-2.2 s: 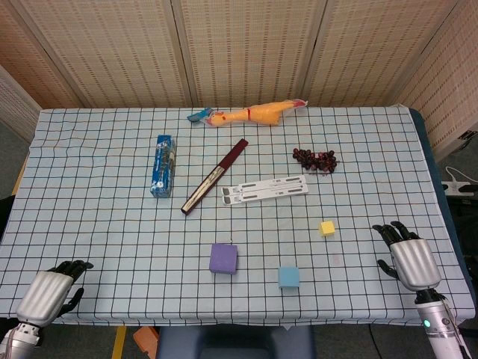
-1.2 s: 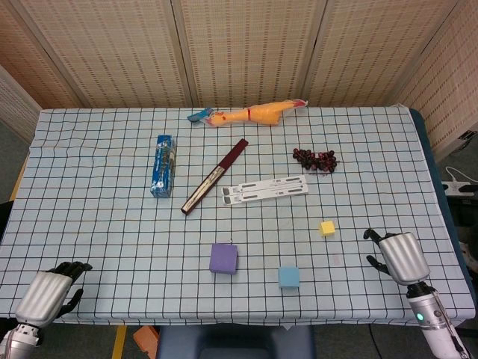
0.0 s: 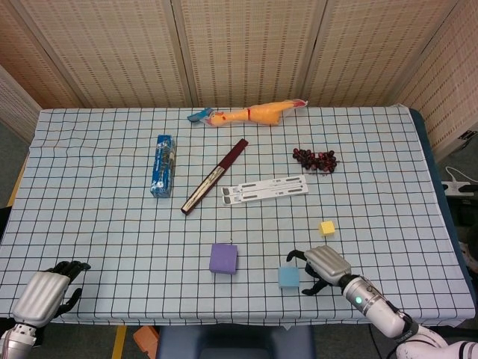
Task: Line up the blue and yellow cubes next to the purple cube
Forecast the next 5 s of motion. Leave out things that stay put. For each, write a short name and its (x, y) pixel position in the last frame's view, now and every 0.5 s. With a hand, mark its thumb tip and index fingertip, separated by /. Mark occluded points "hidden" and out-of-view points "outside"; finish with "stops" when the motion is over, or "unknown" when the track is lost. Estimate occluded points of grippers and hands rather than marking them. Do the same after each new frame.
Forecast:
light blue cube: (289, 277) (289, 277) (289, 277) (285, 274) (272, 266) (261, 262) (254, 261) (248, 261) (246, 262) stops
right robot hand: (303, 292)/(288, 260) (301, 293)/(288, 265) (300, 291)/(289, 266) (294, 285)/(286, 262) (281, 277)/(274, 254) (270, 273)/(262, 251) (262, 272)/(255, 250) (256, 272)/(249, 250) (254, 273)/(248, 251) (257, 274)/(248, 251) (265, 266)/(255, 247)

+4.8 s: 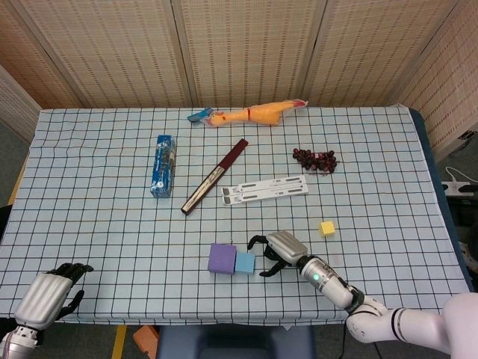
small yellow cube: (327, 229) (327, 229) (327, 229) (327, 229) (327, 229) (327, 229) (327, 229) (327, 229) (327, 229) (326, 230) (315, 234)
right robot hand: (261, 274)/(249, 249) (267, 264)/(260, 255) (265, 269)/(261, 269) (261, 271)/(256, 271) (261, 268)/(256, 268) (275, 259)/(270, 252) (303, 246)/(296, 222) (320, 238)/(314, 211) (326, 238)/(323, 218) (325, 237)/(324, 221) (314, 240)/(314, 225)

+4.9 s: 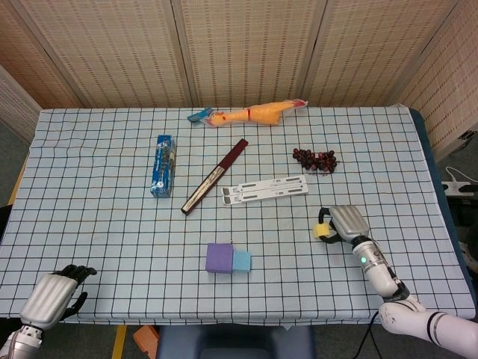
small yellow cube: (321, 231) (292, 244) (276, 252) (269, 255) (264, 259) (261, 261) (262, 263) (267, 262) (268, 259) stops
left robot hand: (85, 293)/(96, 272) (86, 294)/(96, 273) (86, 294)/(96, 273) (86, 294)/(97, 273) (87, 294)/(97, 274) (88, 294)/(98, 274) (88, 295)/(99, 275) (88, 296)/(99, 276) (89, 296)/(99, 278) (88, 297)/(98, 282) (88, 298)/(97, 284)
right robot hand: (320, 237)/(320, 222) (293, 251)/(290, 235) (275, 260)/(273, 244) (267, 263)/(264, 248) (263, 267)/(260, 252) (260, 270)/(258, 254) (261, 271)/(260, 255) (265, 271)/(265, 255) (266, 267)/(266, 252) (263, 266)/(263, 251) (263, 267)/(259, 249)

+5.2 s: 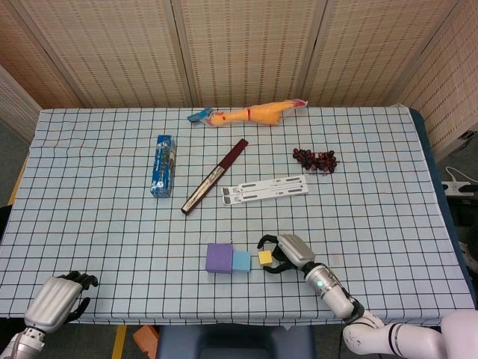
right robot hand: (264, 268)/(258, 248) (271, 265)/(262, 240) (278, 245)/(272, 245) (272, 246)/(264, 248) (271, 249)/(264, 250) (273, 247)/(265, 250) (272, 249)/(266, 253) (276, 248)/(270, 250) (281, 251)/(277, 256) (280, 253)/(277, 260) (278, 256)/(273, 261)

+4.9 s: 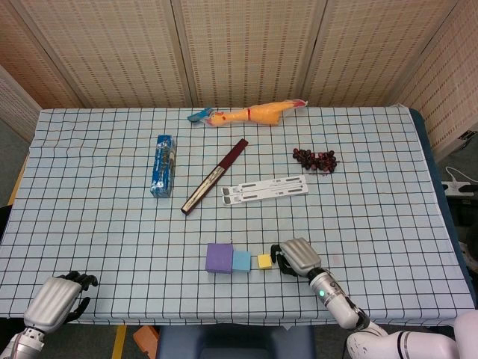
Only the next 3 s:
small yellow cube: (264, 262) (261, 263) (257, 263) (255, 262) stops
right robot hand: (279, 256)/(274, 261) (274, 258)/(269, 263) (270, 258)/(266, 264) (267, 258)/(262, 264) (267, 257)/(261, 263) (287, 254)/(282, 251) (315, 248)/(311, 235)

